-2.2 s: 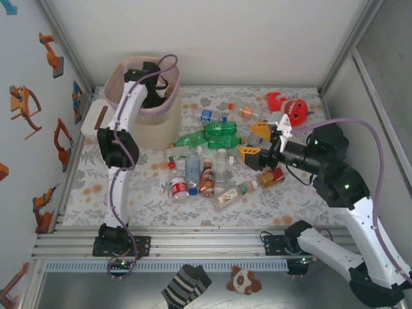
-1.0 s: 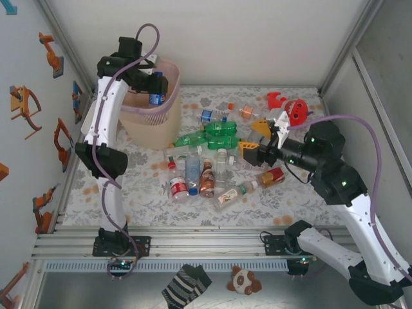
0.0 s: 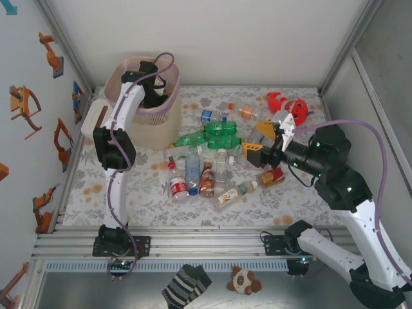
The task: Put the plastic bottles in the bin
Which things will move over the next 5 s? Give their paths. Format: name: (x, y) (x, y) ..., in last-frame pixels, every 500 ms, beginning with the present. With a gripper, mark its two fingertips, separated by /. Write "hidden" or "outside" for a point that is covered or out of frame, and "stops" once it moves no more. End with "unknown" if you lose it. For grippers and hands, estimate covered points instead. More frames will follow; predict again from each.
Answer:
bottle with red and gold label: (270, 178) (270, 178) (270, 178) (270, 178) (270, 178) (270, 178) (270, 178) (270, 179) (266, 170) (257, 154) (249, 138)
robot's left gripper: (161, 112)/(174, 112) (157, 100)/(171, 101) (149, 87)/(165, 88) (142, 92)/(160, 94) (137, 103)/(156, 106) (139, 108)/(157, 110) (140, 110)/(157, 111) (140, 110)/(158, 112) (143, 109)/(160, 111) (159, 102)/(173, 107) (183, 102)/(190, 114)
robot's right gripper: (243, 144)/(256, 128) (245, 140)/(259, 126) (250, 129)/(269, 120) (248, 137)/(268, 135) (260, 163)/(275, 175) (259, 170)/(269, 183) (259, 174)/(269, 188) (261, 178)/(268, 189) (270, 173)/(278, 184) (267, 152)/(280, 156) (241, 151)/(250, 143)

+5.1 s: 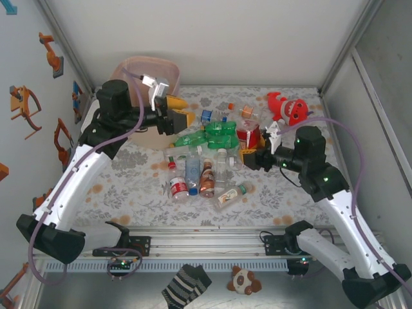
bottle with red and gold label: (248, 135) (234, 134) (225, 132) (224, 129) (223, 127) (208, 107) (185, 93) (162, 90) (140, 88) hidden hidden
robot's left gripper: (187, 105)/(194, 118) (215, 119)/(215, 144) (233, 126)/(229, 149) (232, 127)/(229, 145) (230, 125)/(228, 143) (219, 110)/(223, 127) (163, 71)/(177, 80) (136, 66)/(150, 70) (138, 75)/(150, 79) (140, 91)/(151, 95) (141, 100)/(152, 103)
robot's right gripper: (239, 152)/(247, 142) (226, 152)/(229, 136) (216, 152)/(218, 134) (214, 150)/(217, 132) (215, 151)/(222, 128) (225, 151)/(235, 132) (225, 149)/(237, 132) (224, 149)/(235, 132) (230, 150)/(242, 133) stops

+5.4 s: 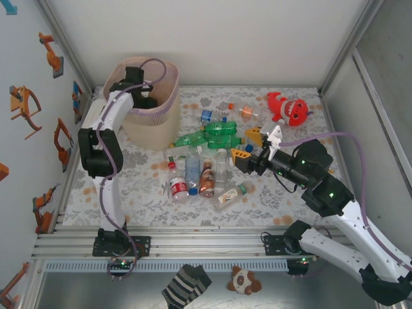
clear bottle with green neck band: (232, 195) (232, 195) (232, 195) (232, 195) (232, 195) (232, 195) (232, 195) (232, 196) (232, 194) (239, 184) (235, 168)
robot's left gripper: (140, 106)/(153, 109) (135, 87)/(150, 89) (136, 78)/(151, 80) (141, 85)/(156, 88) (141, 93)/(155, 96) (141, 100)/(155, 102) (141, 101)/(154, 103) (142, 101)/(155, 103) (144, 101)/(157, 104) (153, 100)/(166, 103) (172, 100)/(183, 109)
robot's right gripper: (232, 150)/(244, 134) (234, 150)/(248, 134) (234, 152)/(248, 139) (236, 157)/(252, 151) (245, 168)/(261, 177) (248, 183)/(258, 196) (239, 180)/(247, 193) (238, 182)/(244, 194) (240, 185)/(244, 193) (249, 170)/(255, 177) (253, 140)/(262, 143)

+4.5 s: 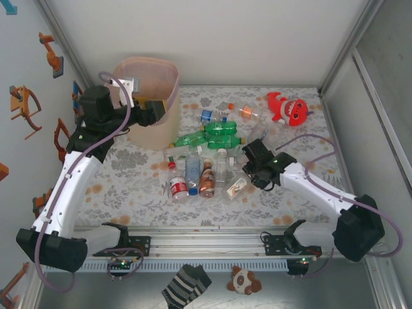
clear bottle with green neck band: (239, 184) (235, 168) (232, 151) (229, 137) (229, 136) (229, 134) (230, 132) (223, 124) (186, 92) (151, 73) (153, 75)
robot's left gripper: (153, 100)/(165, 103) (172, 100)/(182, 108) (191, 106)/(198, 123) (217, 127)/(215, 150) (224, 139)/(220, 155) (225, 143)/(221, 158) (224, 142)/(221, 158) (216, 130)/(217, 144) (175, 97)/(185, 106) (137, 78)/(150, 82) (146, 90)/(157, 92)
robot's right gripper: (248, 171)/(254, 178) (253, 141)/(262, 143) (228, 133)/(234, 127) (229, 129)/(232, 116) (232, 126)/(234, 113) (233, 128)/(236, 111) (240, 140)/(246, 120) (246, 145)/(254, 127) (246, 144)/(254, 127) (248, 145)/(257, 129) (250, 145)/(258, 130)

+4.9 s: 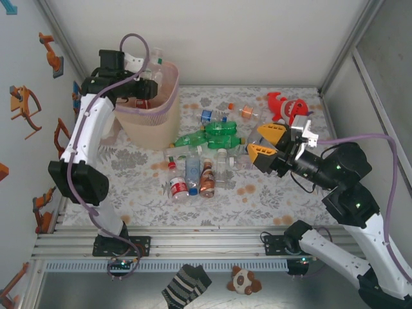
robot's left gripper: (144, 86)/(155, 89) (149, 105)/(159, 107) (153, 121)/(162, 122) (152, 122)/(164, 124) (147, 104)/(160, 107) (143, 90)/(158, 93) (144, 101)/(159, 105) (143, 115)/(158, 118) (142, 121)/(156, 124) (141, 124)/(156, 127) (142, 126)/(156, 129)
robot's right gripper: (249, 145)/(257, 130) (251, 145)/(259, 130) (249, 144)/(258, 129) (249, 143)/(258, 129) (249, 142)/(258, 128) (243, 141)/(253, 129) (231, 142)/(242, 134) (236, 142)/(250, 141) (232, 151)/(247, 153) (217, 157)/(232, 158) (216, 158)/(230, 159)

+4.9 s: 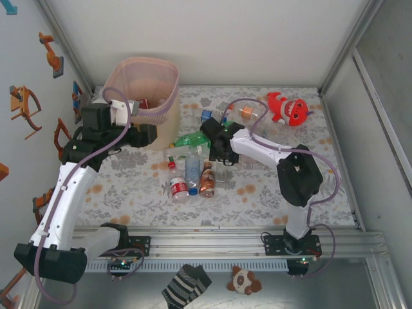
square clear bottle with white cap and white label: (221, 168) (221, 168) (221, 167) (225, 160) (234, 148) (229, 142) (213, 139) (210, 136) (211, 134) stops
robot's left gripper: (142, 126)/(156, 129) (141, 127)/(156, 130) (142, 127)/(156, 130) (143, 126)/(157, 129) (146, 118)/(159, 121) (154, 109)/(166, 115) (169, 108)/(177, 121) (193, 123)/(192, 144) (206, 137)/(202, 154) (206, 142)/(203, 154) (203, 143)/(202, 154)
robot's right gripper: (216, 157)/(230, 158) (214, 159)/(227, 160) (215, 159)/(226, 159) (220, 151)/(230, 152) (231, 131)/(241, 131) (232, 123)/(242, 121) (208, 131)/(215, 124) (212, 133)/(215, 121) (217, 132)/(218, 120) (219, 130)/(219, 117) (225, 133)/(227, 115)

